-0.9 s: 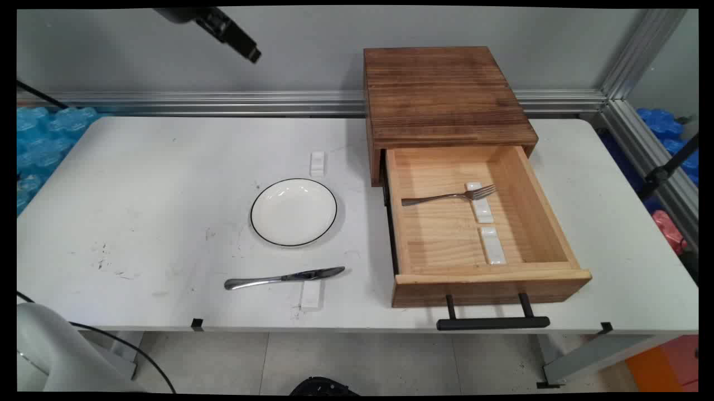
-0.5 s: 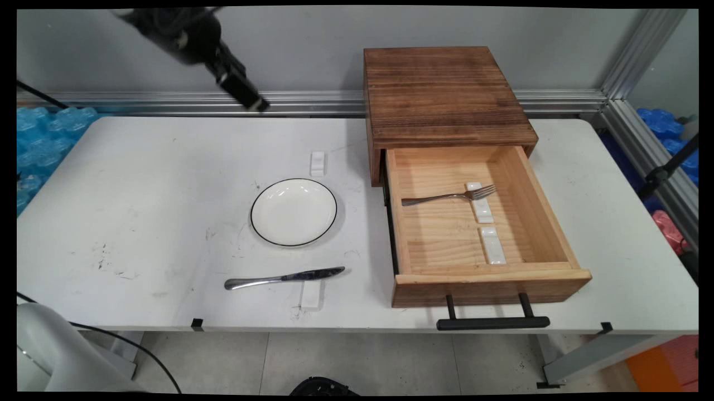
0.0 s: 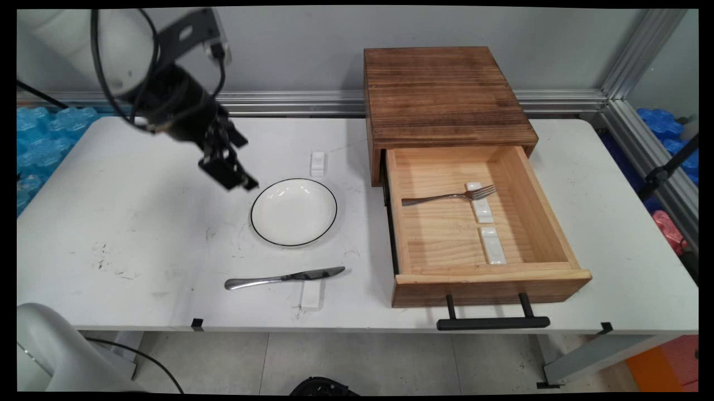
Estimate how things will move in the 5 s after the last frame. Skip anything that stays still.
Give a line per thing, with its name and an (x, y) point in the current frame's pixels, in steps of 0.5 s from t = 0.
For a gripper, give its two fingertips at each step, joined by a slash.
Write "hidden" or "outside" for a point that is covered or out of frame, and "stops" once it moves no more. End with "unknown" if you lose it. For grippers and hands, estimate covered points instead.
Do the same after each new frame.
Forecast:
silver table knife: (284, 277) (284, 277) (284, 277) (284, 277) (284, 277) (284, 277) (284, 276) (283, 268) (279, 252) (323, 229) (375, 205)
black robot gripper: (245, 141)/(255, 185) (255, 185)/(259, 230) (264, 228)/(262, 275) (271, 250)/(267, 297) (276, 258)/(273, 304) (281, 262)/(279, 301) (281, 271)/(281, 283) (281, 265)/(281, 272) (275, 248)/(275, 257) (317, 227)/(318, 236) (367, 205)/(368, 214)

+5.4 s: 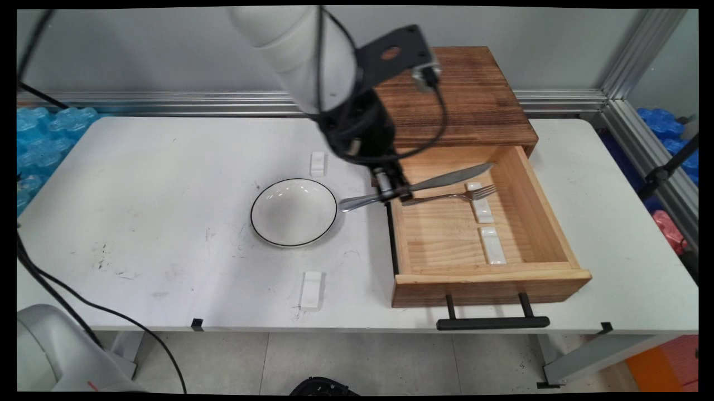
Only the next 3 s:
silver table knife: (416, 186) (450, 200) (475, 216) (478, 229) (476, 237) (474, 244) (472, 248)
black robot gripper: (406, 187)/(408, 196) (445, 200)/(447, 209) (467, 216)/(469, 225) (472, 229)/(474, 238) (473, 236)/(476, 245) (476, 241)/(478, 251) (477, 245)/(480, 255)

